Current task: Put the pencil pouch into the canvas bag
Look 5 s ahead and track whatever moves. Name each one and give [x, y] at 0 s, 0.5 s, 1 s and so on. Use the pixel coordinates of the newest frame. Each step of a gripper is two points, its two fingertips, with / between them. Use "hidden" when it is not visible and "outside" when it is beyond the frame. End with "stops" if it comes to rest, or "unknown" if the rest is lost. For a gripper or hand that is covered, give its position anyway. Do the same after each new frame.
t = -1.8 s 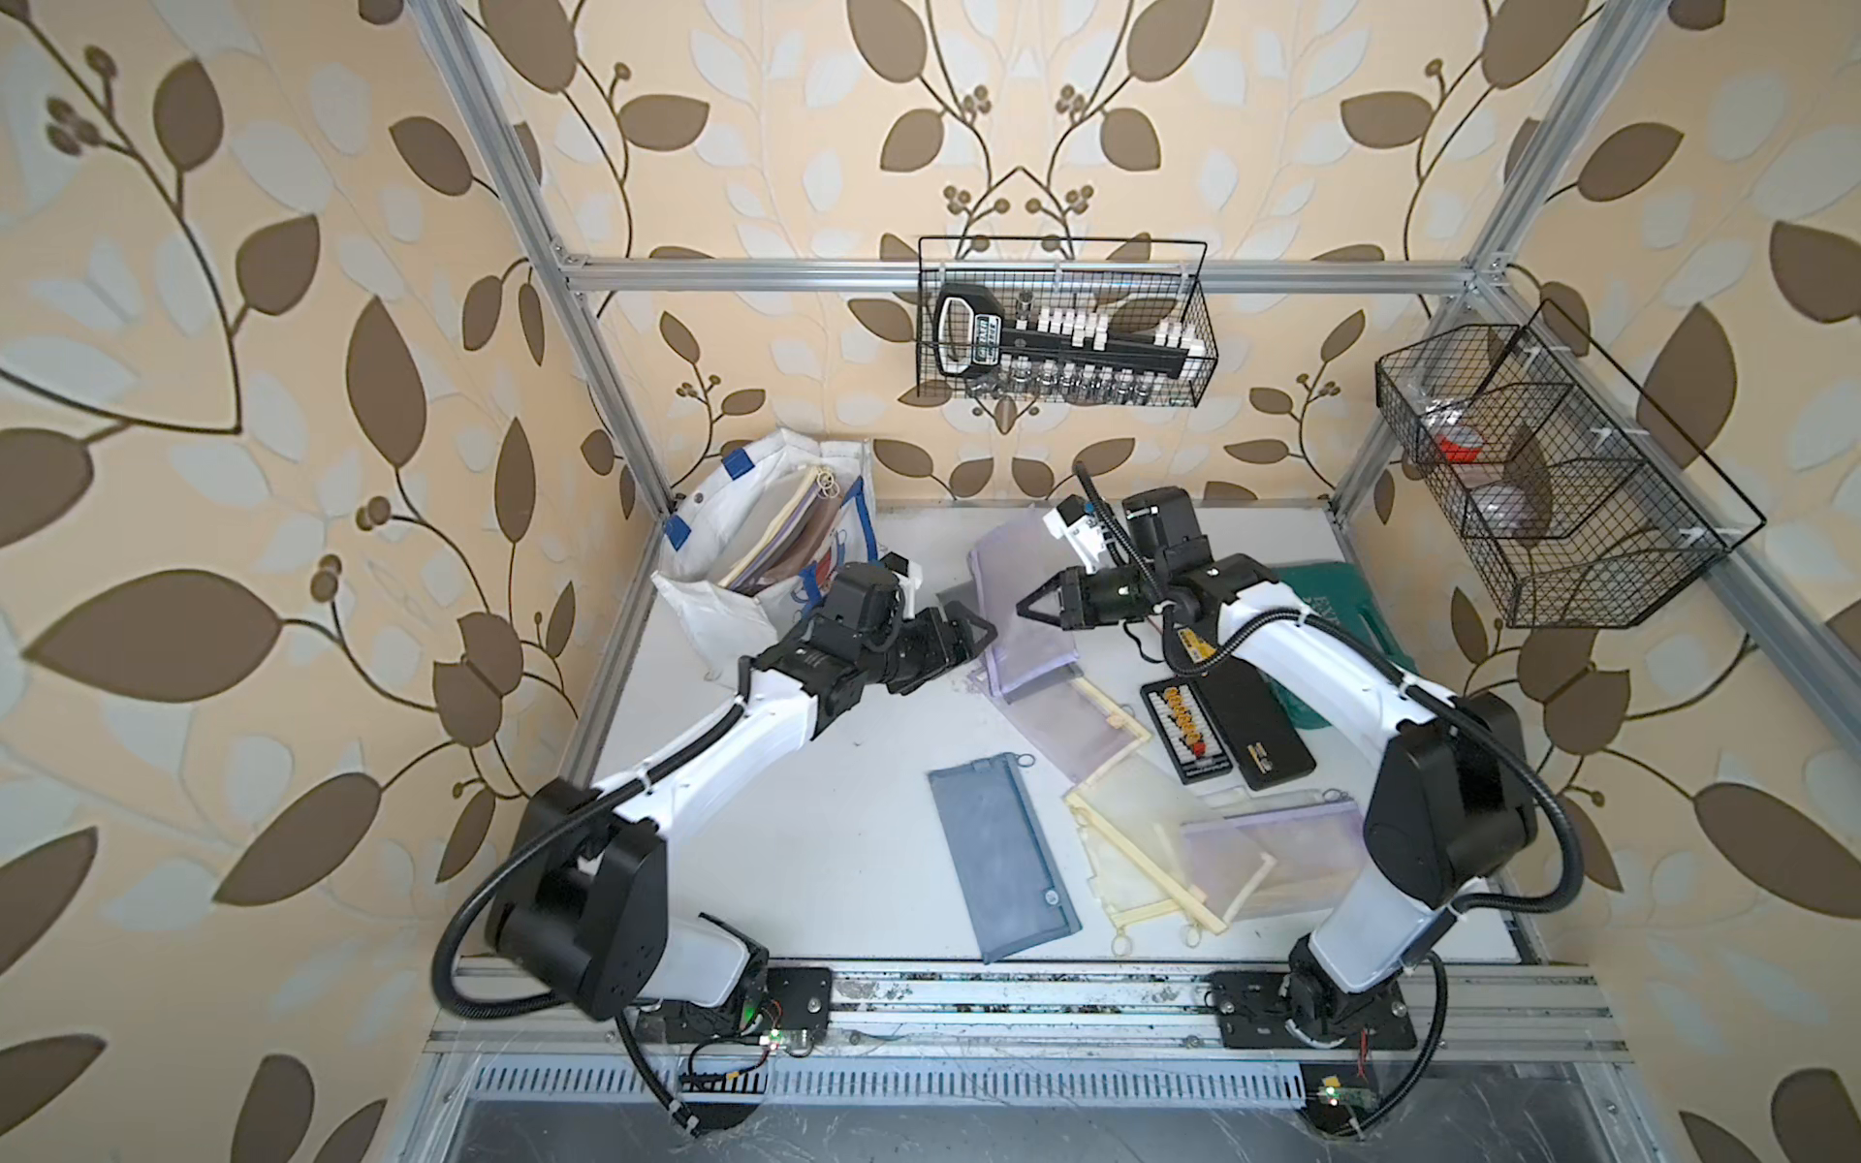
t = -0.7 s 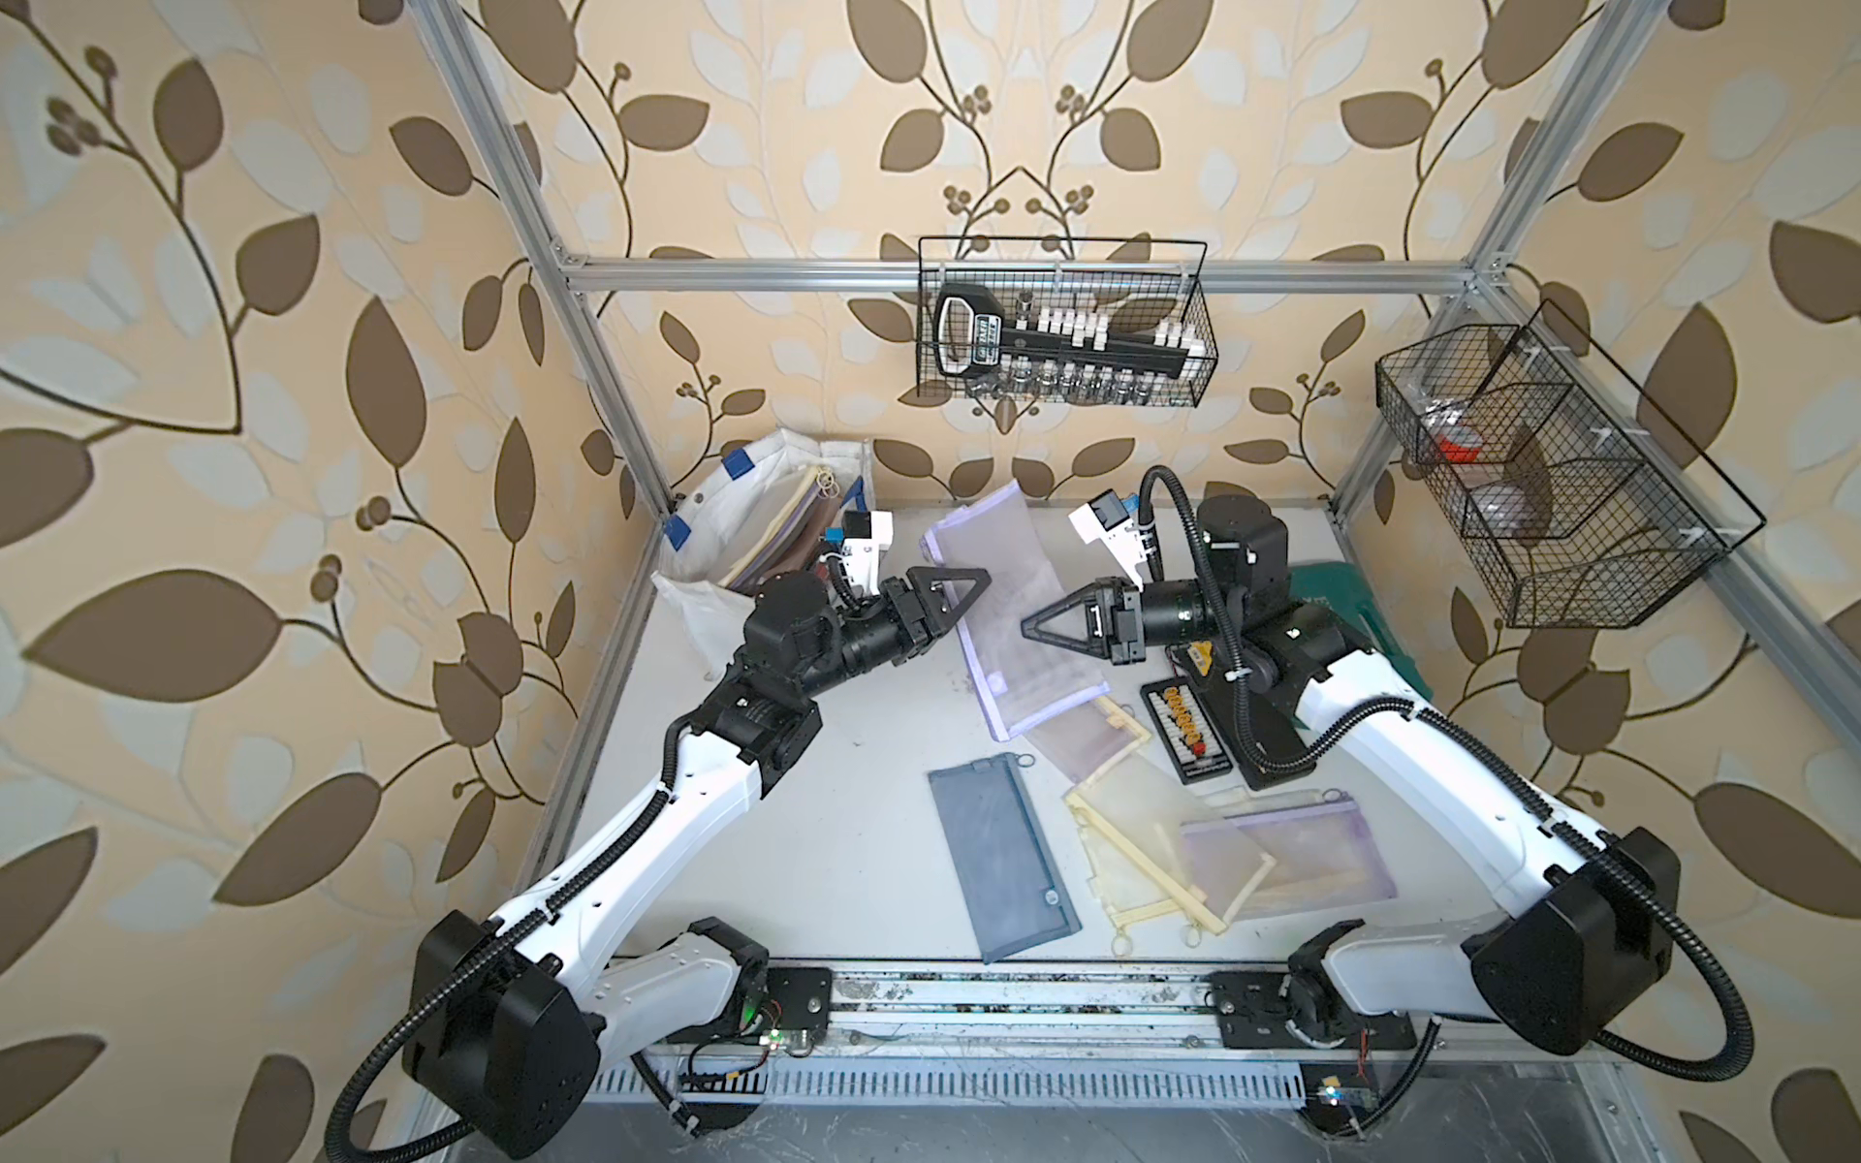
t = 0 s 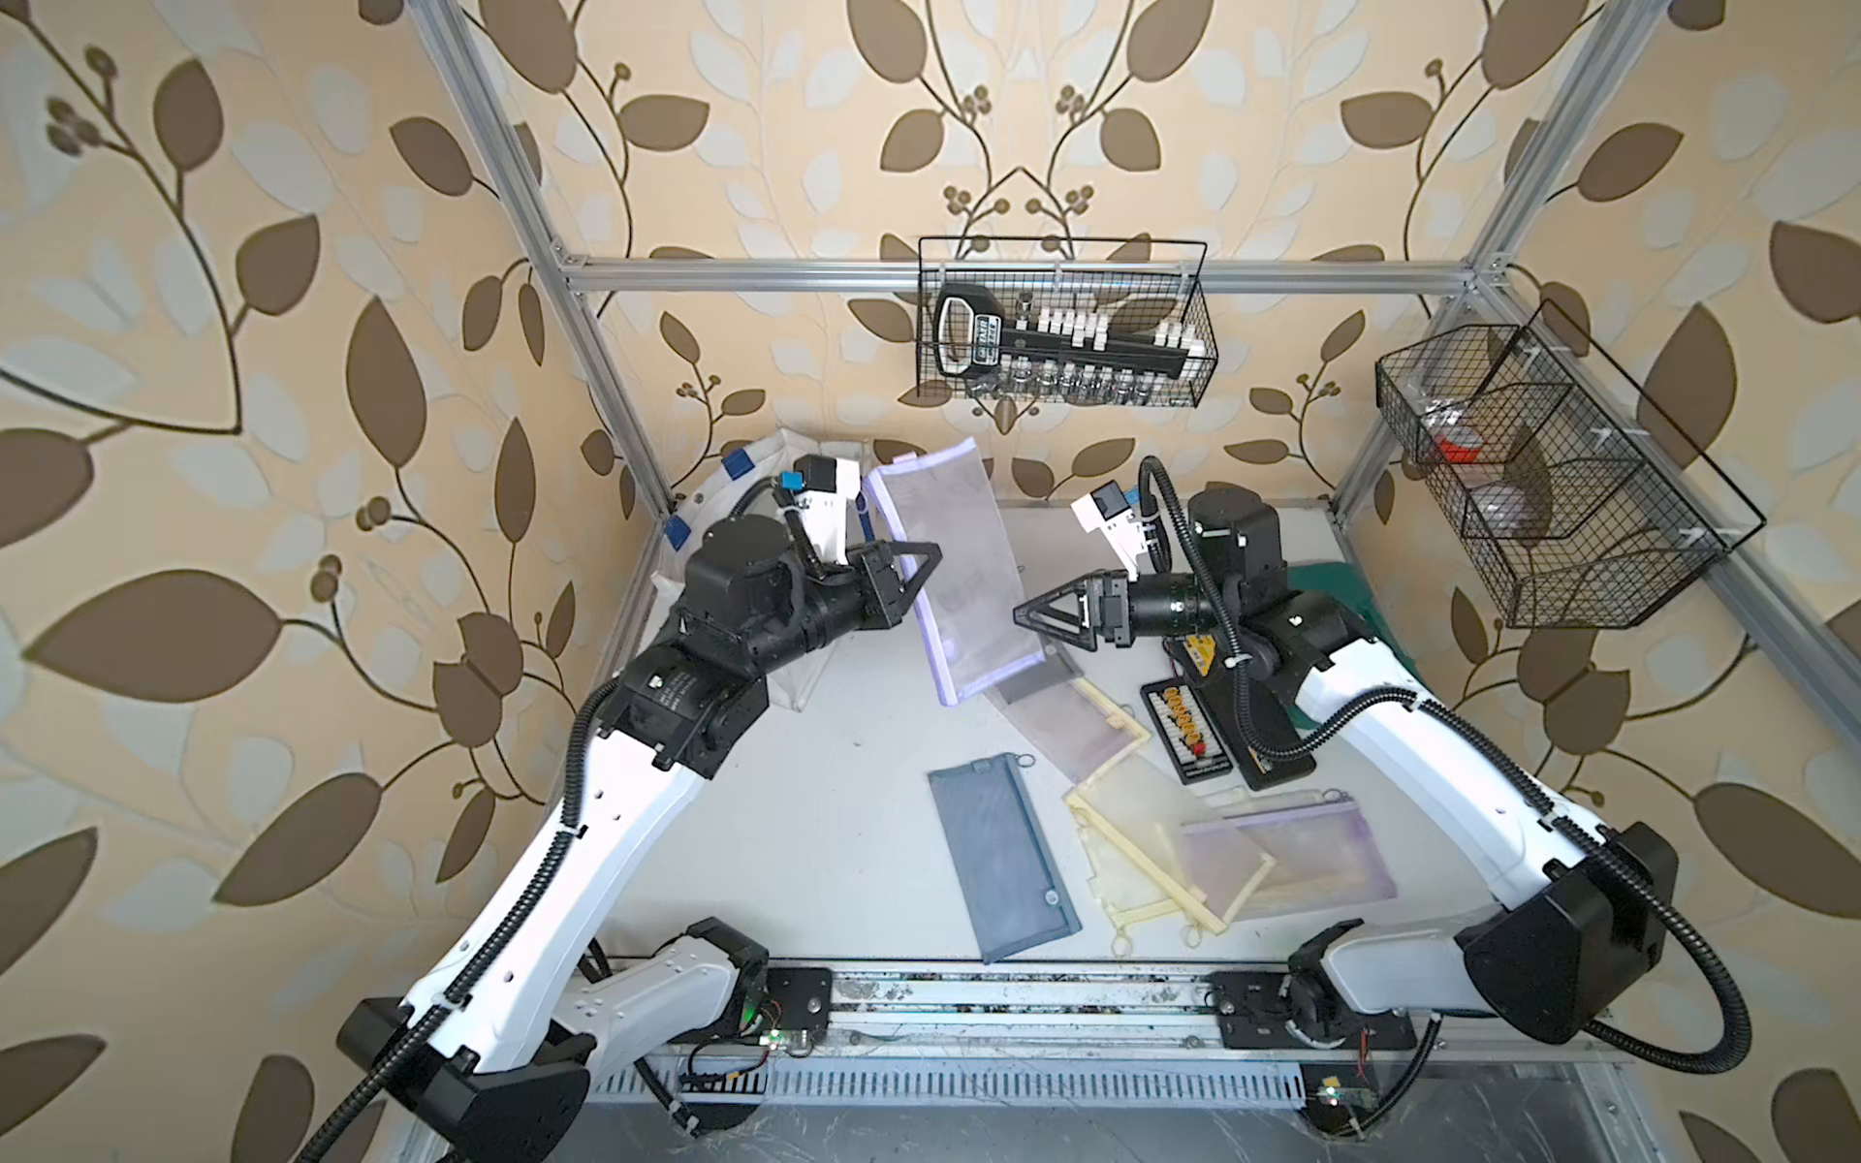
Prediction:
pale lavender mesh pouch: [957, 573] hidden hidden hidden hidden [750, 512] [769, 519] stops
robot's left gripper: [934, 550]/[935, 549] [799, 446]/[800, 446] [764, 459]/[765, 460] [768, 503]/[769, 503] [777, 500]/[819, 512] [716, 503]/[751, 497] [781, 541]/[808, 533] [767, 533]/[804, 527] [789, 548]/[847, 546] [864, 826]/[917, 815] [917, 837]/[958, 819]
robot's right gripper: [1016, 614]/[1035, 606] [1020, 616]/[1053, 608] [1016, 611]/[1049, 604] [1005, 605]/[1035, 603] [1005, 604]/[1035, 601] [1005, 603]/[1035, 599] [1010, 602]/[1039, 597] [1009, 602]/[1039, 598] [1019, 652]/[1059, 657] [1010, 752]/[1050, 756] [1013, 807]/[1048, 811]

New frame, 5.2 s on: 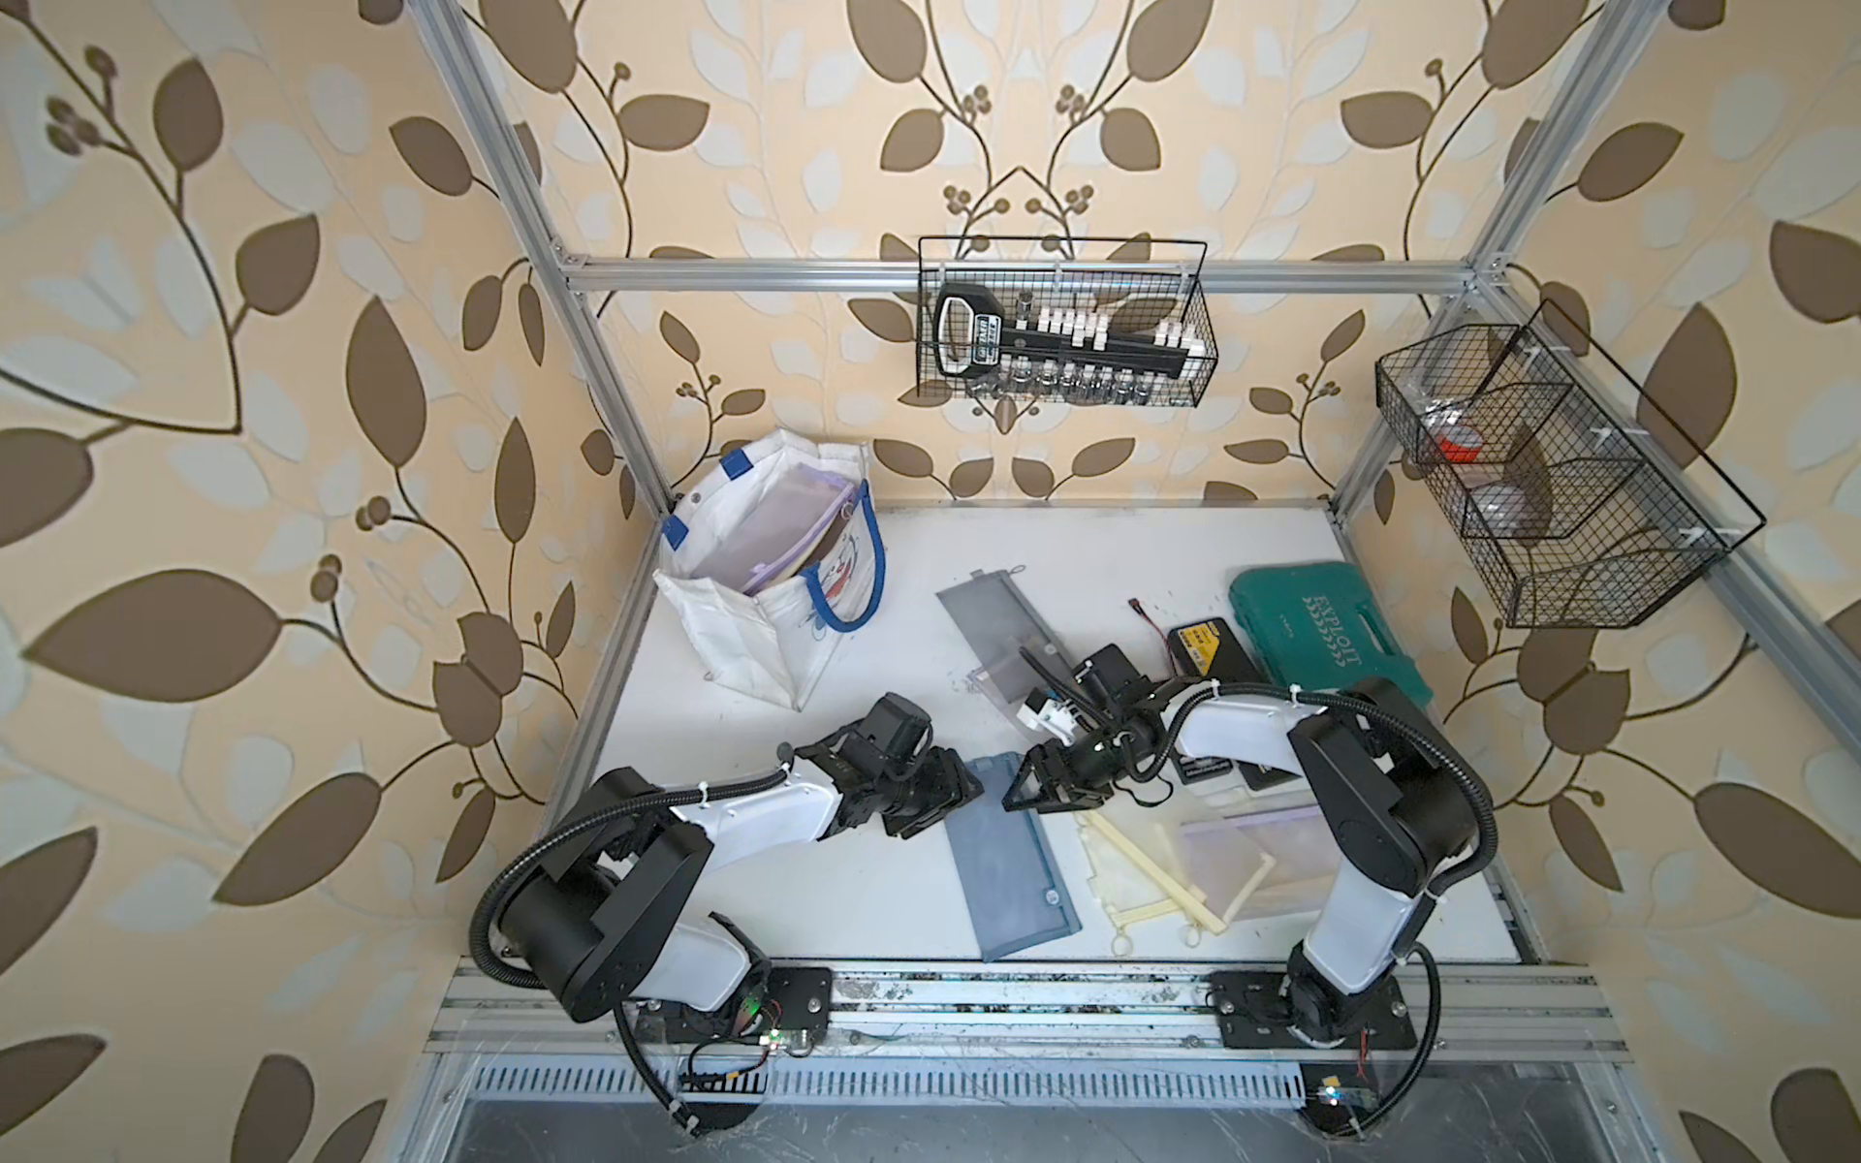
blue mesh pouch: [1003, 855] [975, 785] [933, 677] hidden hidden [794, 526] stops
robot's left gripper: [945, 812]/[979, 791] [971, 791]/[972, 790] [943, 639]/[943, 639] [801, 411]/[801, 411] [797, 432]/[797, 432] [816, 493]/[834, 501] [780, 502]/[820, 503] [774, 536]/[792, 531] [778, 561]/[791, 558] [787, 517]/[831, 518] [935, 692]/[982, 686]
robot's right gripper: [1006, 806]/[1035, 811] [1009, 795]/[1018, 797] [1022, 655]/[1051, 656] [1036, 619]/[1074, 623] [1040, 617]/[1080, 622] [1038, 613]/[1078, 622] [1039, 608]/[1079, 616] [1039, 607]/[1078, 616] [1040, 607]/[1080, 615] [1035, 626]/[1083, 635] [1042, 625]/[1081, 638]

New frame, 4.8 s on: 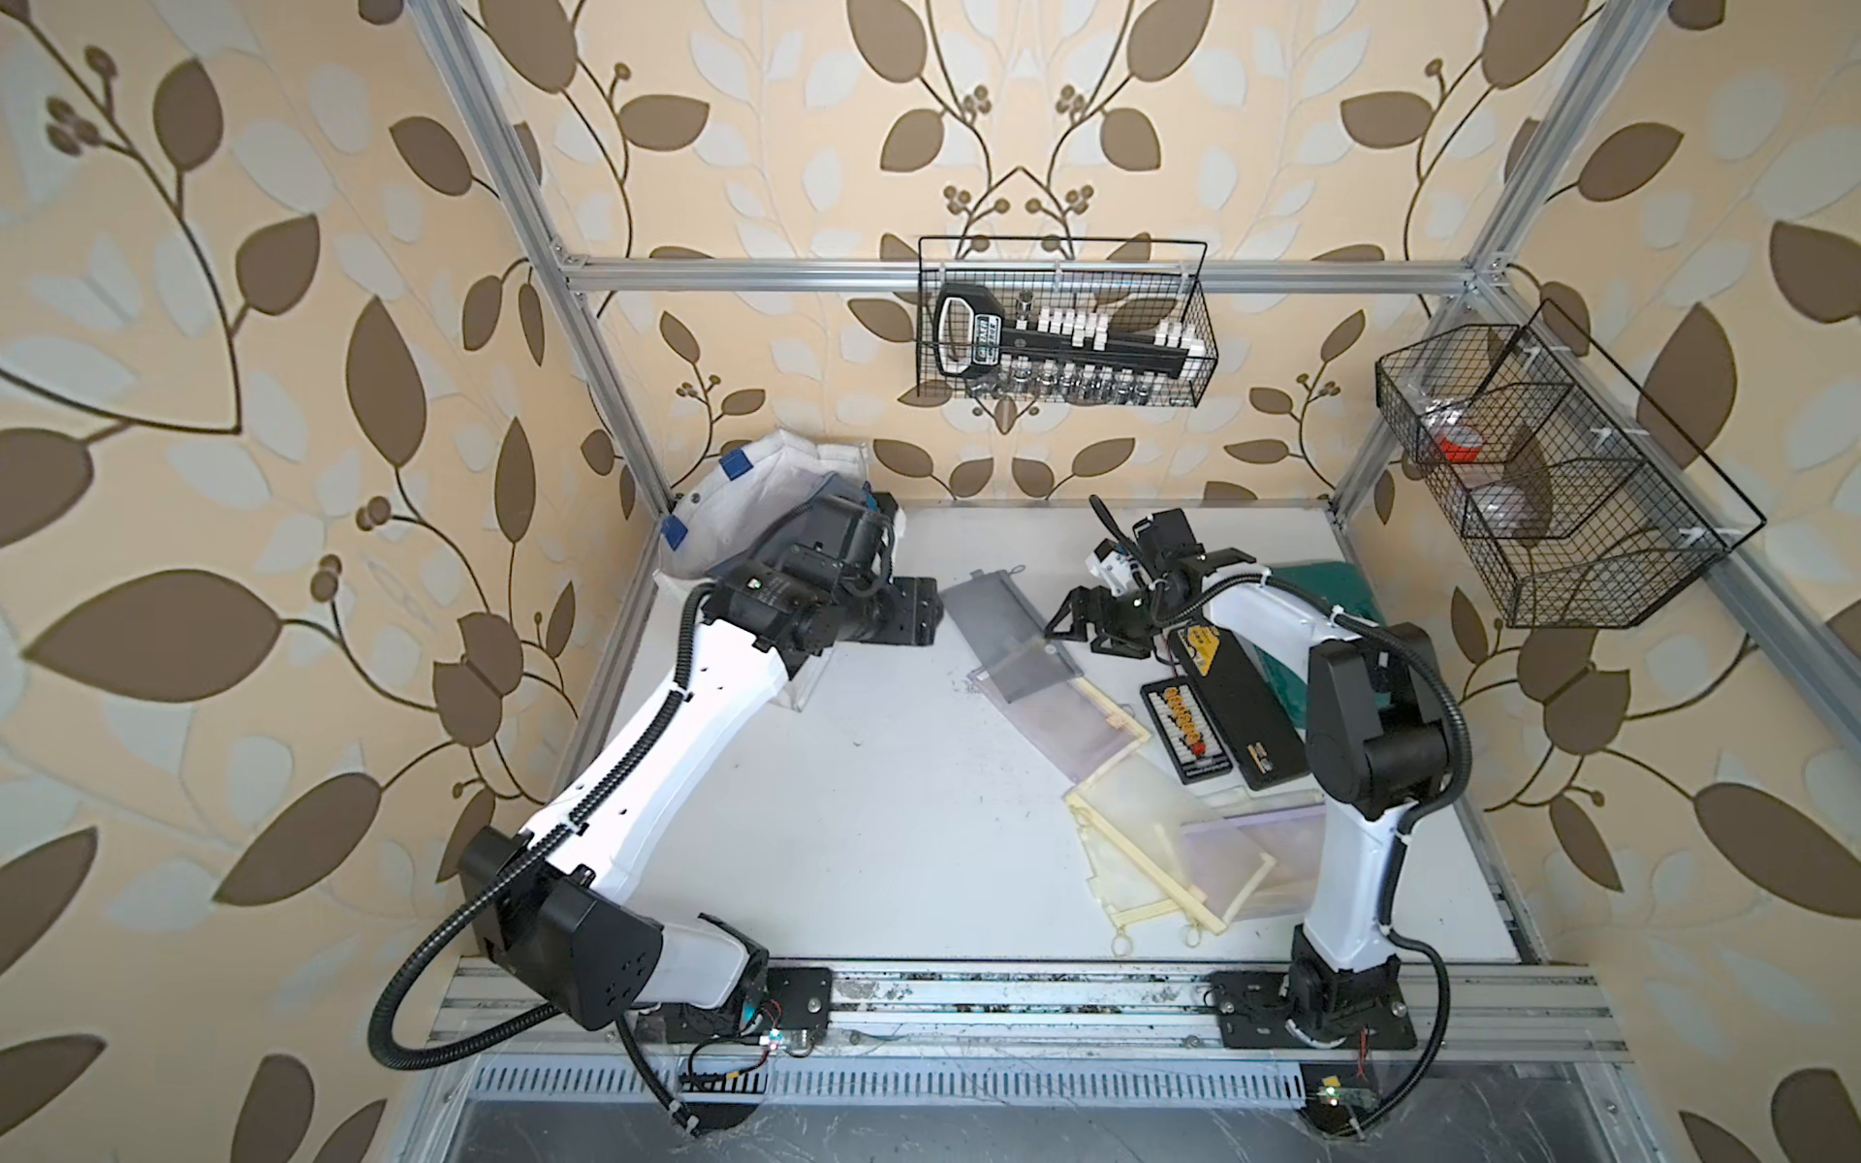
grey mesh pouch: [1006, 631] [1006, 631] [1000, 632] [995, 633] [972, 601] [816, 536] hidden hidden [782, 529] stops
robot's left gripper: [885, 610]/[940, 611] [964, 687]/[1005, 670] [974, 639]/[1000, 616] [997, 623]/[997, 622] [980, 577]/[980, 577] [796, 479]/[796, 479] [790, 467]/[790, 467] [799, 534]/[805, 537] [762, 515]/[817, 525] [890, 632]/[947, 632] [970, 732]/[1008, 716]
robot's right gripper: [1047, 632]/[1090, 647] [1040, 631]/[1072, 643] [1042, 642]/[1059, 650] [1044, 643]/[1056, 648] [1065, 618]/[1110, 625] [1058, 627]/[1108, 631] [1060, 628]/[1111, 632] [1057, 612]/[1108, 616] [1057, 626]/[1108, 631] [1062, 652]/[1110, 660] [1068, 688]/[1107, 694]

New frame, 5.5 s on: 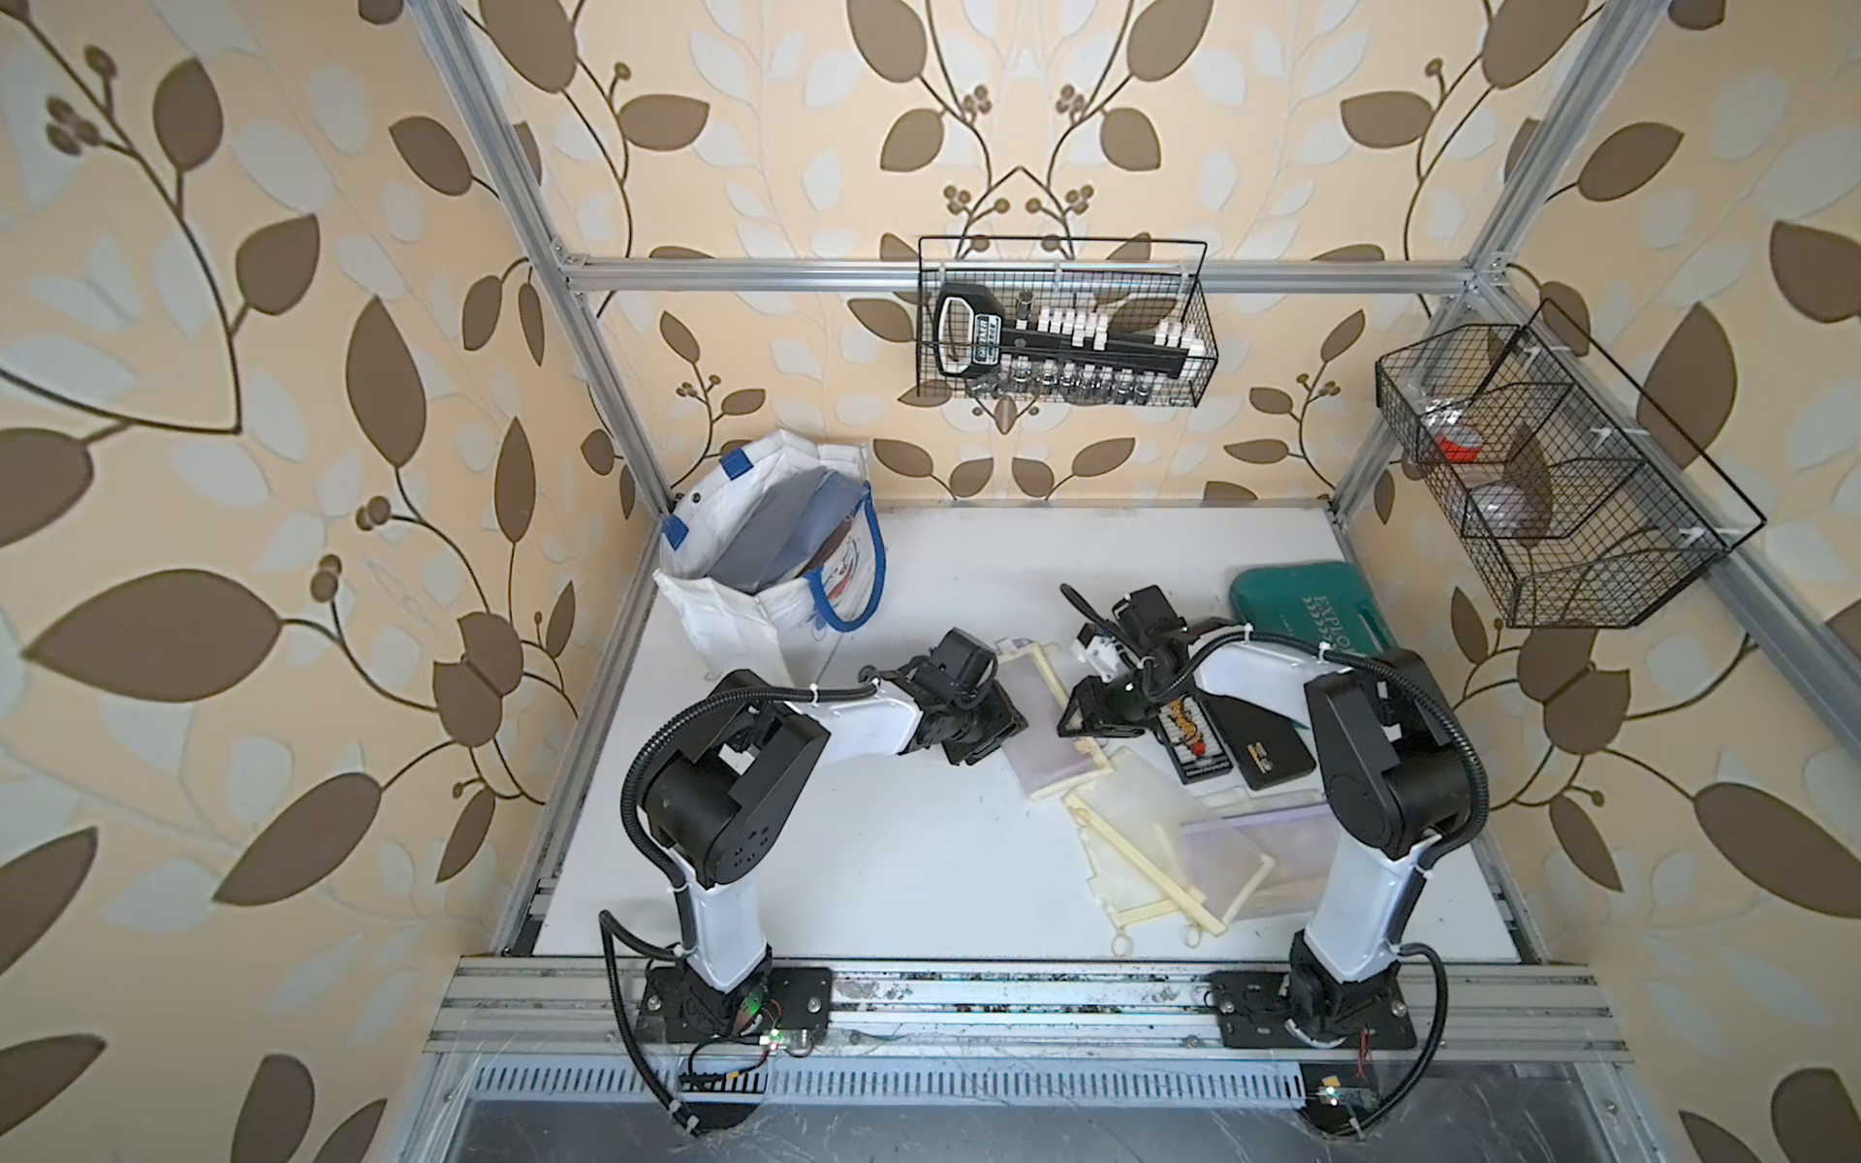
cream translucent mesh pouch: [1041, 721] [1033, 725] [1022, 729] [1016, 730] [1013, 730] [1012, 733] [1012, 733] [1006, 735] hidden hidden hidden
robot's left gripper: [1001, 741]/[1025, 724] [995, 744]/[1020, 728] [982, 740]/[1007, 728] [985, 734]/[1008, 724] [973, 737]/[997, 729] [970, 738]/[993, 730] [976, 747]/[987, 743] [984, 737]/[985, 736] [986, 669]/[986, 669] [855, 473]/[855, 473] [746, 445]/[746, 445]
robot's right gripper: [1061, 731]/[1085, 733] [1059, 740]/[1078, 741] [1059, 743]/[1070, 743] [1058, 744]/[1066, 744] [1061, 746]/[1063, 746] [1059, 748]/[1061, 748] [1058, 752]/[1060, 752] [1055, 755]/[1058, 755] [1046, 715]/[1093, 715] [1042, 660]/[1095, 660] [1043, 653]/[1096, 653]

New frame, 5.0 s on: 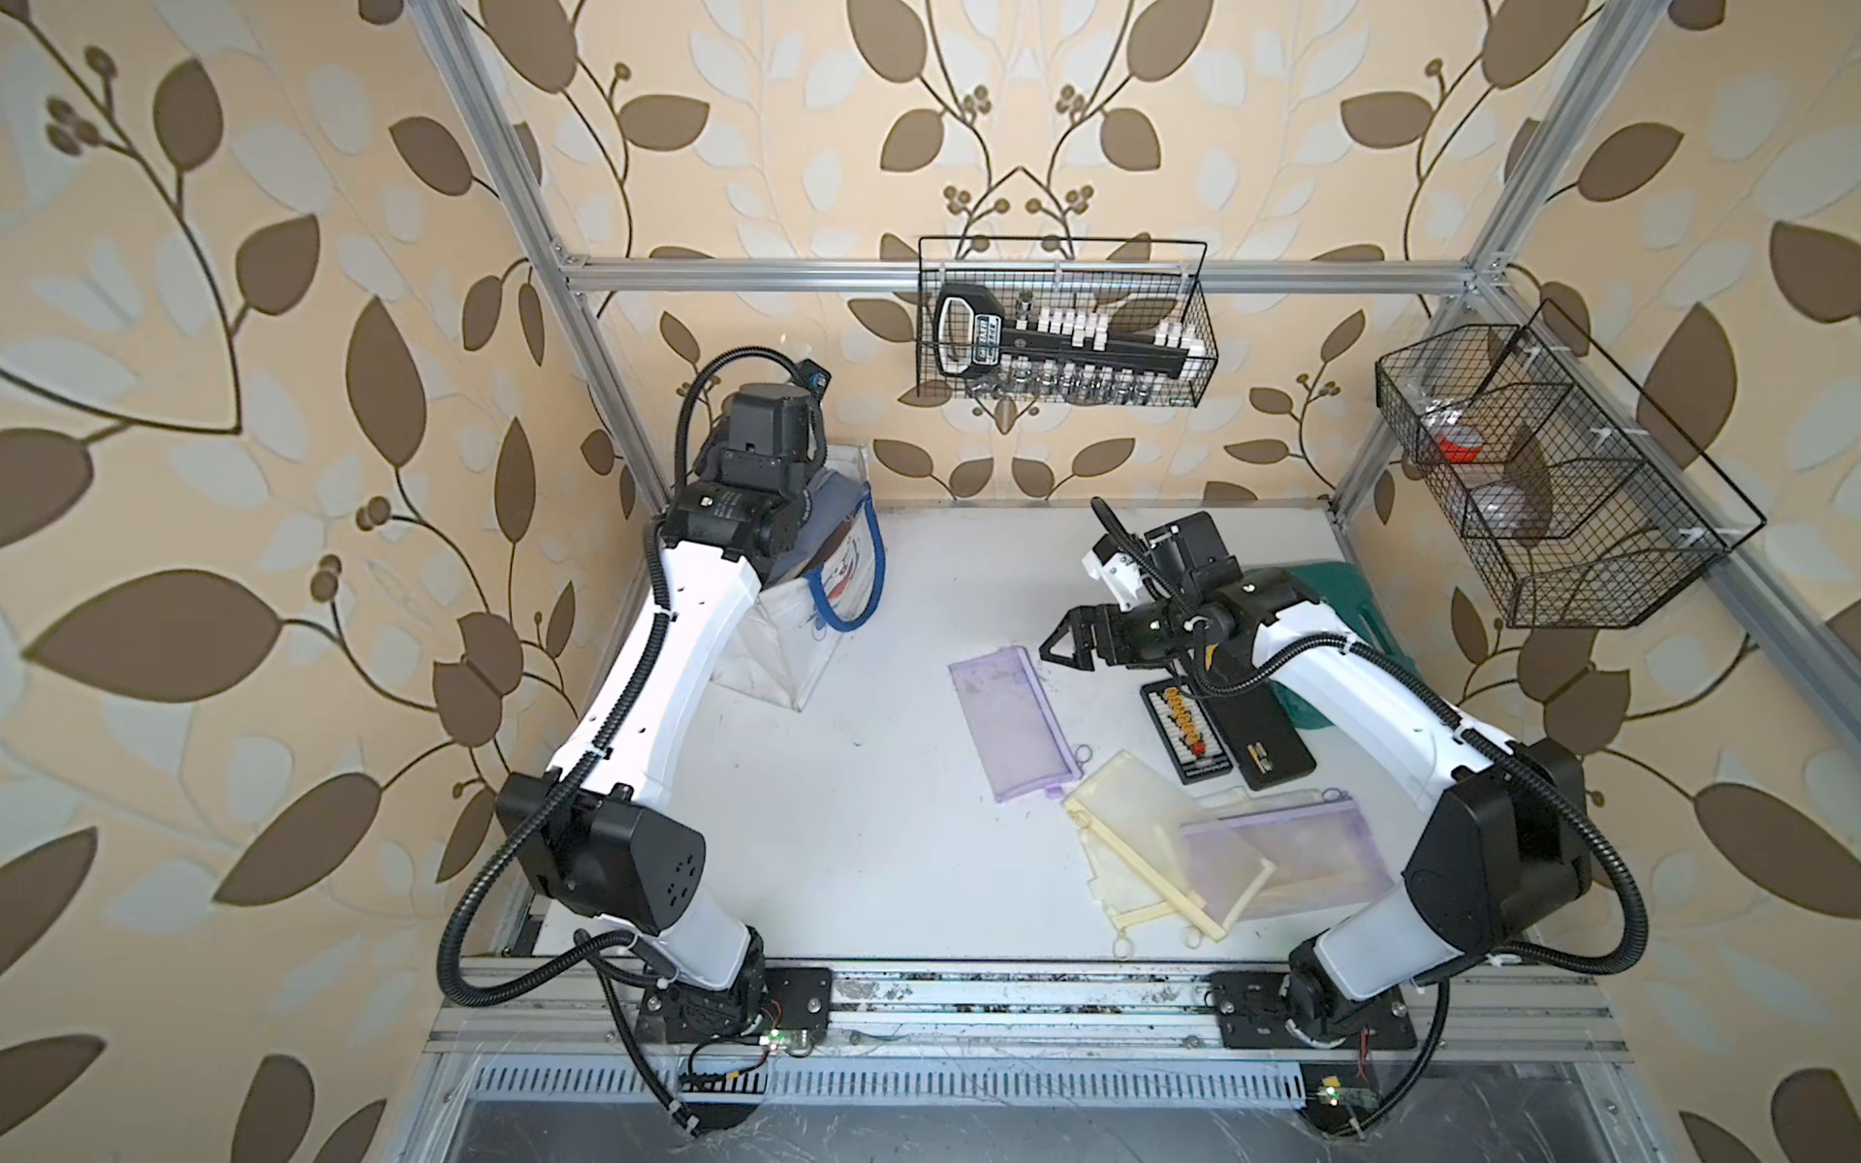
purple mesh pouch: [1015, 724] [1015, 724] [1015, 724] [1015, 724] [1015, 724] [1015, 724] [1015, 724] [1015, 724] [1010, 719] [994, 736] [948, 621]
robot's left gripper: [746, 444]/[746, 445] [773, 512]/[774, 512] [775, 505]/[813, 514] [769, 532]/[799, 531] [760, 545]/[795, 543] [823, 558]/[883, 560] [924, 748]/[971, 737] [966, 741]/[1000, 720] [986, 721]/[1005, 705] [980, 732]/[980, 732] [956, 596]/[956, 596]
robot's right gripper: [1043, 653]/[1096, 653] [1041, 636]/[1093, 638] [1039, 637]/[1091, 640] [1040, 636]/[1092, 639] [1042, 641]/[1094, 644] [1036, 661]/[1086, 668] [1040, 699]/[1081, 709] [1043, 720]/[1066, 727] [1039, 739]/[1048, 741] [1044, 740]/[1053, 743] [1028, 666]/[1074, 667]

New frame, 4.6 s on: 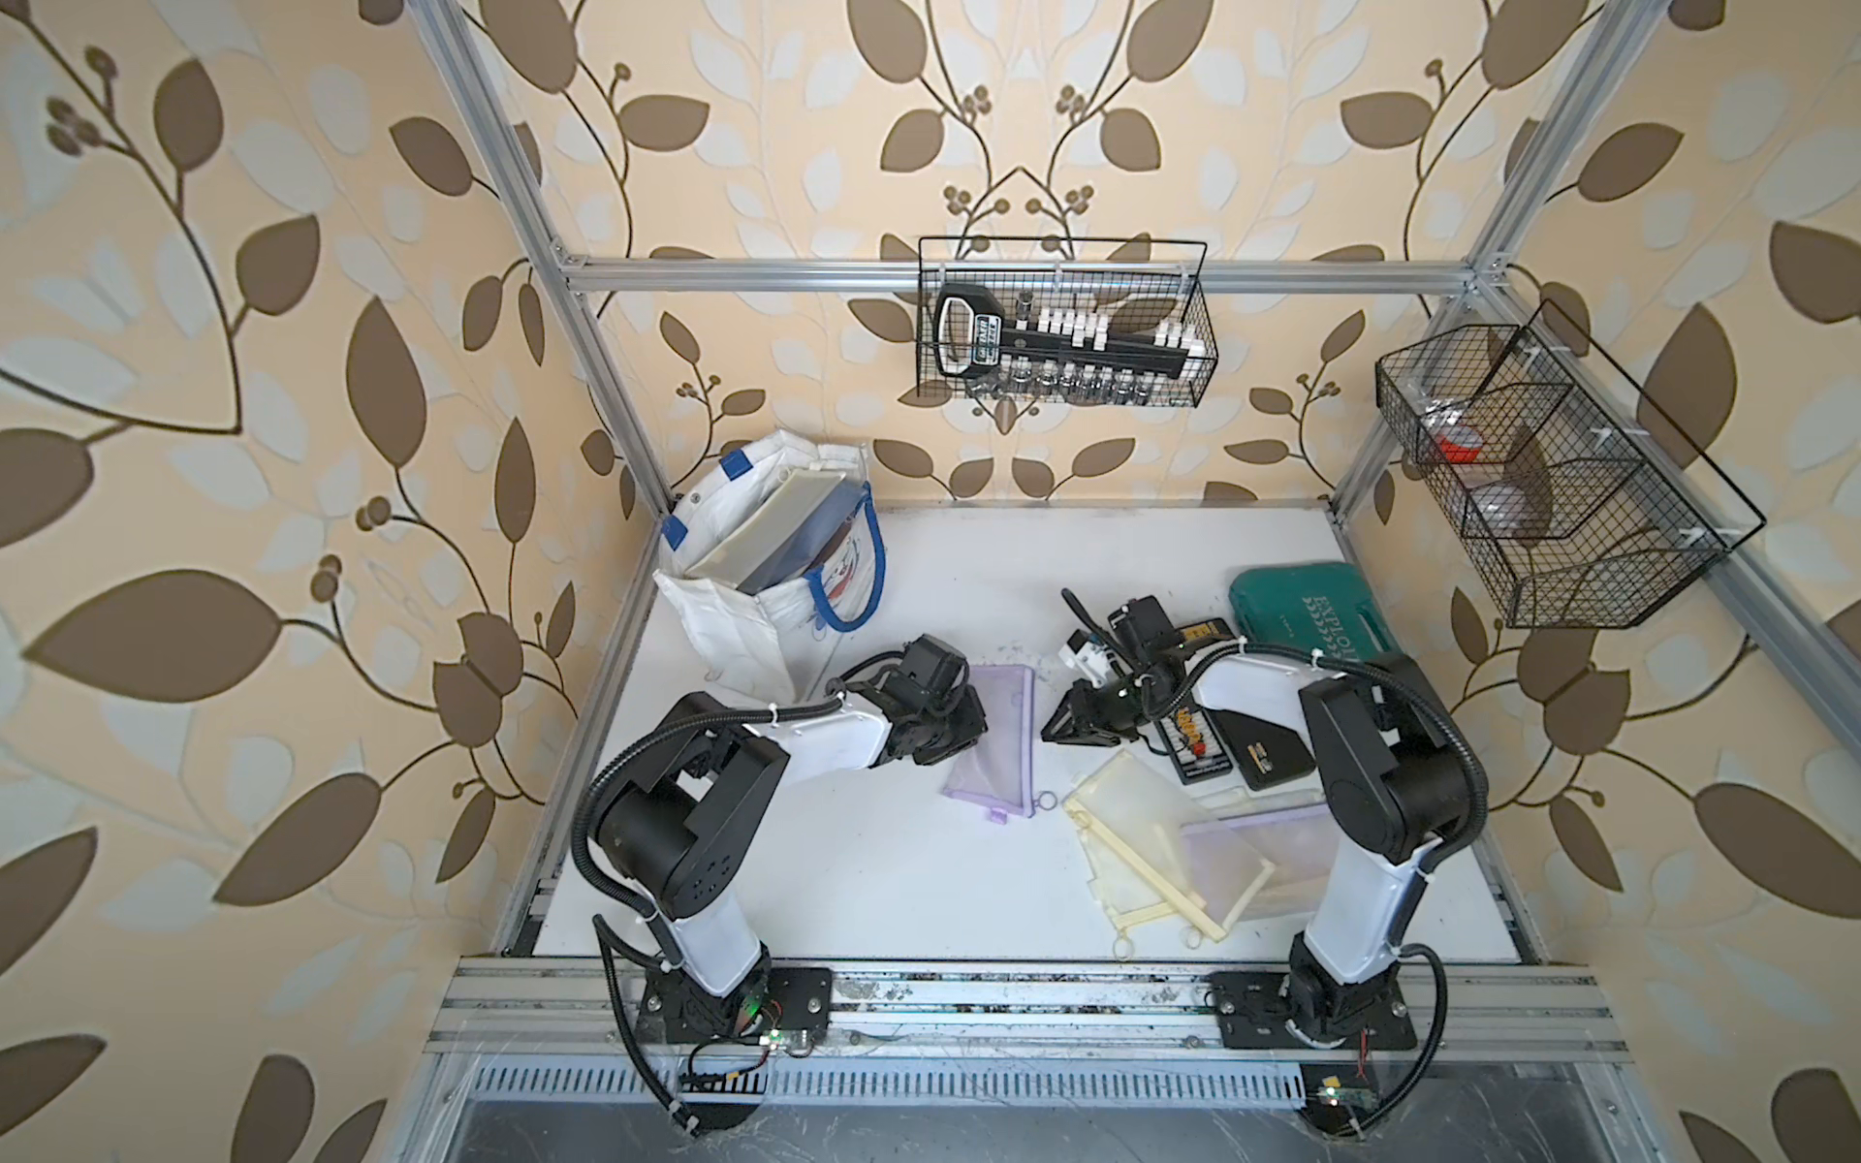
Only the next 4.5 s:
purple mesh pouch: [992, 739] [933, 605] [819, 482] [760, 490] [775, 508] [776, 518] stops
robot's left gripper: [978, 728]/[978, 728] [940, 572]/[940, 572] [799, 462]/[799, 462] [749, 478]/[749, 478] [763, 506]/[764, 506] [724, 493]/[770, 494] [771, 520]/[804, 514] [769, 546]/[805, 538] [774, 494]/[838, 494] [878, 629]/[944, 650]
robot's right gripper: [1043, 736]/[1057, 740] [1027, 656]/[1075, 657] [1029, 644]/[1080, 644] [1031, 640]/[1082, 639] [1028, 627]/[1079, 627] [1026, 622]/[1078, 622] [1027, 622]/[1080, 622] [1043, 624]/[1095, 628] [1086, 679]/[1138, 692] [1106, 774]/[1159, 796]

